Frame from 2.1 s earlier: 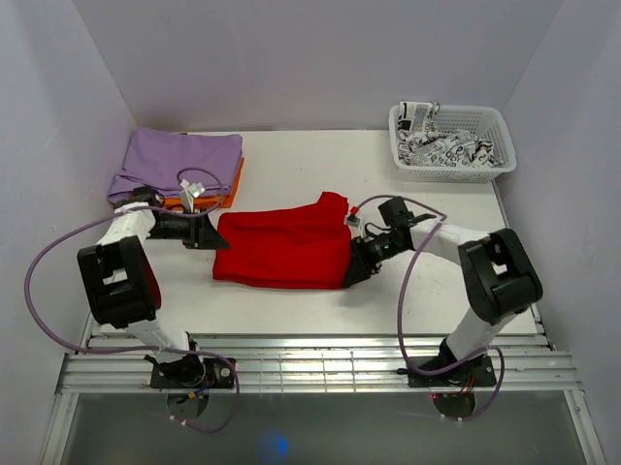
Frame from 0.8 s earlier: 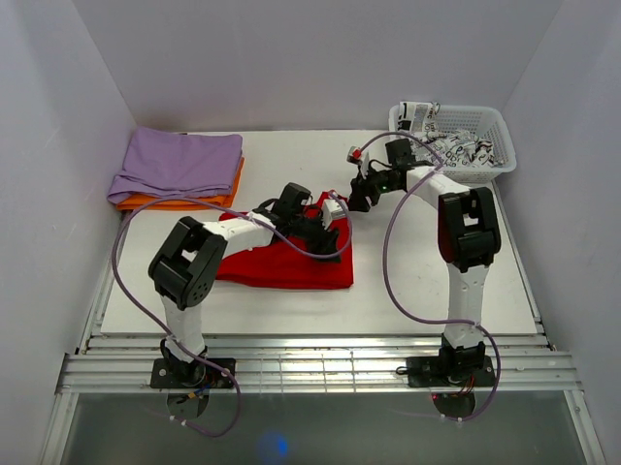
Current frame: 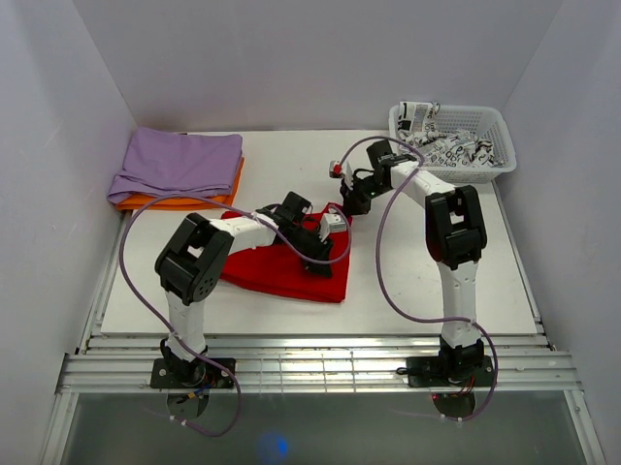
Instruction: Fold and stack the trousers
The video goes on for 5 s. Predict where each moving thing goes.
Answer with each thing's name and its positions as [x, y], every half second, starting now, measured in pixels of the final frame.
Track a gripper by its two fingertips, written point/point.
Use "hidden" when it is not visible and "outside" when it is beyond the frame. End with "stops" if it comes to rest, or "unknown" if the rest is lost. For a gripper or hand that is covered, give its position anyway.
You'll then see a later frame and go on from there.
red folded trousers: [287, 255] [285, 268] [284, 270] [284, 270] [284, 270] [285, 271] [285, 273] stops
robot's left gripper: [330, 272]/[332, 277] [313, 298]/[313, 304] [310, 302]/[310, 307] [310, 302]/[310, 307] [310, 302]/[310, 308] [310, 303]/[310, 308] [309, 306]/[309, 310] [306, 314]/[306, 314] stops
robot's right gripper: [341, 215]/[341, 215] [356, 220]/[356, 215] [356, 256]/[355, 249] [350, 257]/[349, 251] [352, 263]/[352, 254] [351, 262]/[350, 255] [352, 263]/[352, 263] [362, 235]/[362, 235] [357, 263]/[358, 249] [352, 273]/[354, 259] [346, 276]/[346, 272]

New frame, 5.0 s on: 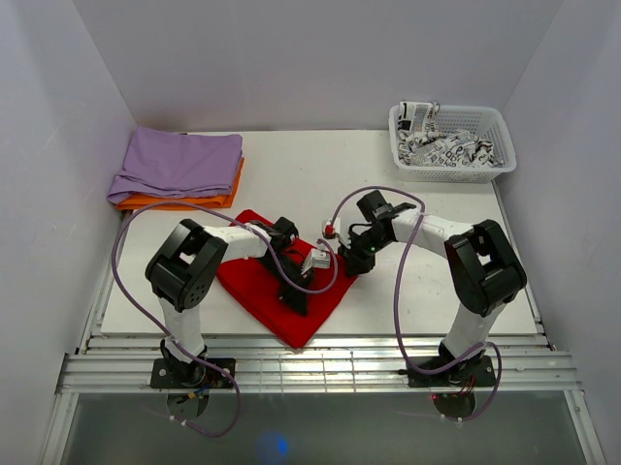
red folded trousers: [286, 277] [283, 281] [281, 273] [282, 273] [297, 265] [312, 258] [323, 251] stops
robot's left gripper: [306, 314]/[306, 315] [312, 316]/[312, 316] [319, 304]/[319, 309] [239, 221]/[253, 224] [211, 247]/[225, 242] [208, 247]/[222, 237] [203, 247]/[218, 233] [204, 249]/[218, 235] [203, 249]/[217, 235] [224, 259]/[233, 239] [248, 257]/[260, 236]
robot's right gripper: [346, 276]/[346, 272] [347, 263]/[347, 263] [354, 227]/[364, 211] [325, 224]/[336, 205] [347, 247]/[359, 233] [300, 267]/[304, 237] [292, 285]/[295, 256] [285, 286]/[289, 256] [279, 268]/[279, 267] [277, 264]/[278, 263] [270, 258]/[271, 257]

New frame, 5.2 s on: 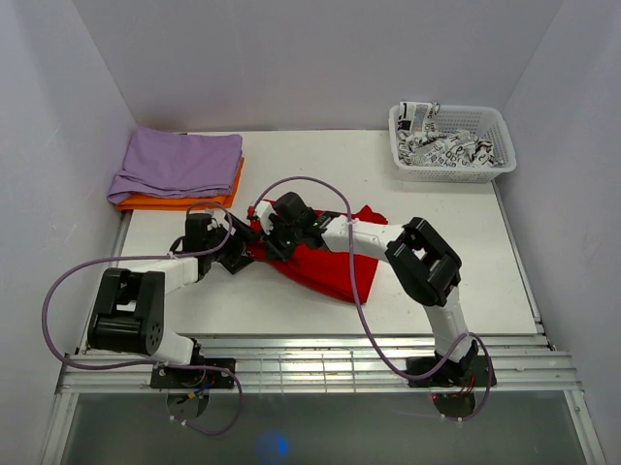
red folded trousers: [321, 248] [318, 241] [316, 234] [312, 218] [280, 171] [248, 124] [238, 110] [208, 121] [184, 143] [180, 154] [177, 152]
robot's left gripper: [253, 257]/[265, 236] [263, 251]/[270, 237] [265, 244]/[267, 240] [263, 192]/[268, 192] [250, 125]/[255, 125] [228, 110]/[234, 110] [219, 95]/[224, 94] [163, 113]/[168, 112] [140, 151]/[145, 149] [135, 155]/[139, 153] [116, 153]/[140, 144]
robot's right gripper: [267, 257]/[268, 255] [262, 253]/[264, 252] [261, 268]/[275, 249] [336, 225]/[353, 208] [344, 229]/[361, 212] [343, 230]/[361, 212] [343, 233]/[360, 216] [342, 235]/[359, 219] [344, 243]/[361, 228] stops

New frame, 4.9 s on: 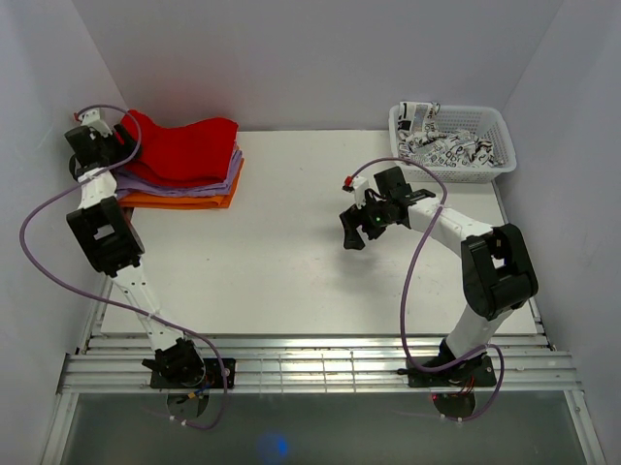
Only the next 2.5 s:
robot's left gripper: [120, 153]/[140, 146] [85, 128]/[113, 121] [107, 121]/[115, 120] [129, 145]/[140, 143] [113, 128]/[139, 123] [164, 152]/[194, 159]
robot's right gripper: [345, 246]/[362, 231] [347, 242]/[365, 226] [345, 248]/[361, 232] [343, 245]/[359, 231] [358, 227]/[377, 210] [411, 218]/[438, 207]

